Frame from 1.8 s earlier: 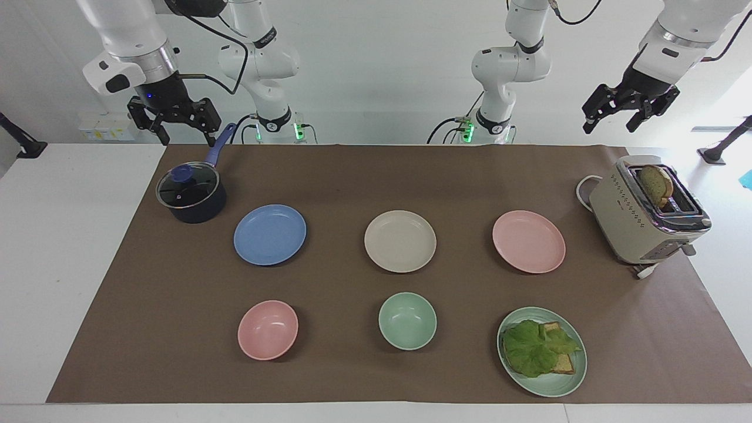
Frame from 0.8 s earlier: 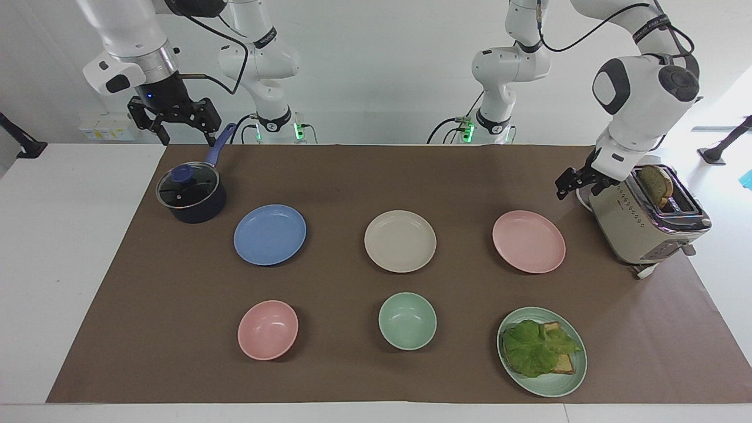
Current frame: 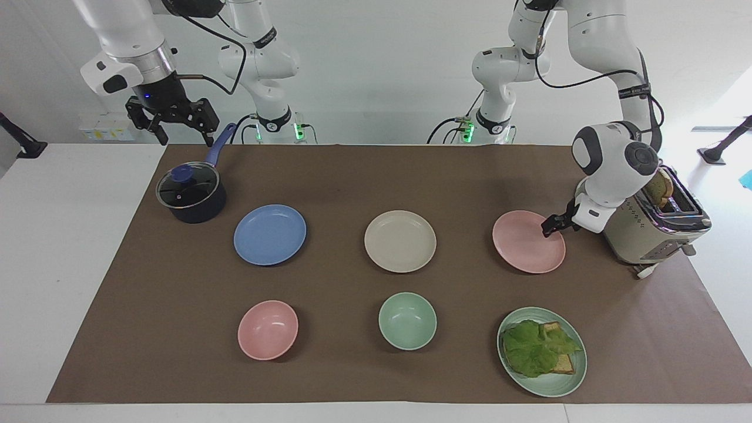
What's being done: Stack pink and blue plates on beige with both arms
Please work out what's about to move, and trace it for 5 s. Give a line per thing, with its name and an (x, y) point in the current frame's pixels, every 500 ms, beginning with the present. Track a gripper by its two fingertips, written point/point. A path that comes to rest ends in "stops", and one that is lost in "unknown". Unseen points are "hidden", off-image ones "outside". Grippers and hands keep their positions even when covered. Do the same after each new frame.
pink plate: (529, 241) (529, 241) (528, 242) (516, 238) (473, 230) (417, 231) (396, 234) (399, 237) stops
robot's left gripper: (547, 235)/(575, 229) (548, 237)/(566, 230) (555, 232)/(558, 231) (552, 222)/(553, 222) (505, 218)/(506, 217) (443, 217)/(444, 217) (426, 224)/(427, 223) (427, 225)/(431, 224) (429, 229)/(452, 221) (514, 213)/(545, 207) (559, 194)/(597, 192)

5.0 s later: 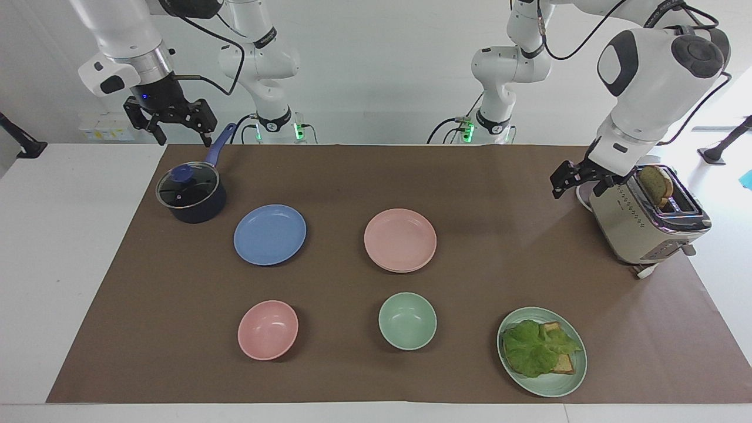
robot's left gripper: (559, 195)/(597, 192) (573, 165)/(613, 163) stops
robot's right gripper: (164, 142)/(207, 144) (164, 148)/(206, 150) (180, 175)/(220, 176) (192, 204)/(232, 204) (198, 211)/(237, 210) (199, 213)/(238, 213) (200, 214)/(238, 213) (205, 222)/(242, 221) (209, 235)/(244, 230) (220, 235)/(251, 230) (225, 238)/(246, 233)

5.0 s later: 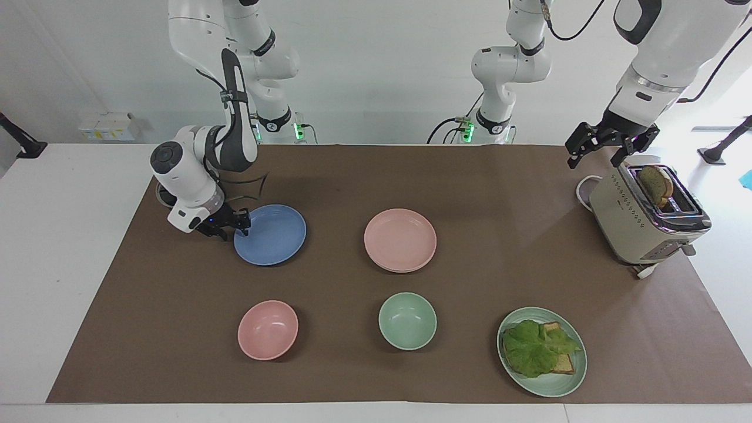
blue plate: (270, 234) (269, 233) (276, 228) (305, 218) (357, 216) (387, 219) (398, 224) (399, 229) stops
robot's right gripper: (225, 238)/(246, 233) (235, 238)/(238, 237) (232, 230)/(234, 230) (268, 217)/(270, 217) (318, 212)/(320, 212) (355, 214)/(356, 214) (362, 219)/(363, 219) (362, 224)/(370, 223) (339, 227)/(371, 226) (271, 219)/(308, 219) (216, 187)/(256, 189)

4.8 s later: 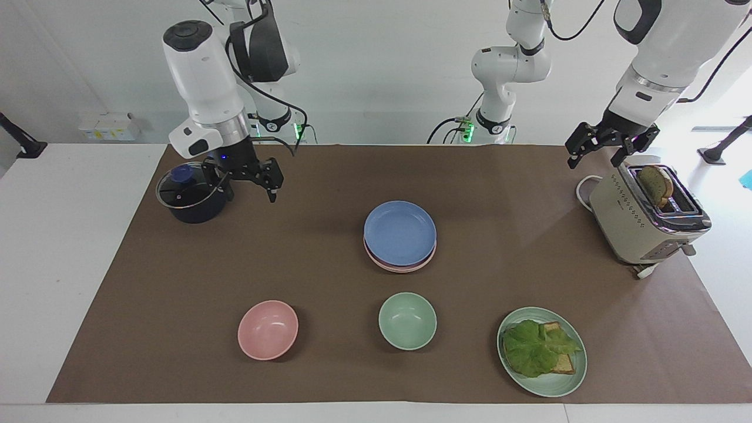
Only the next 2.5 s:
robot's right gripper: (231, 197)/(270, 199) (190, 156)/(232, 158) (175, 146)/(218, 146) (165, 133)/(209, 133) stops

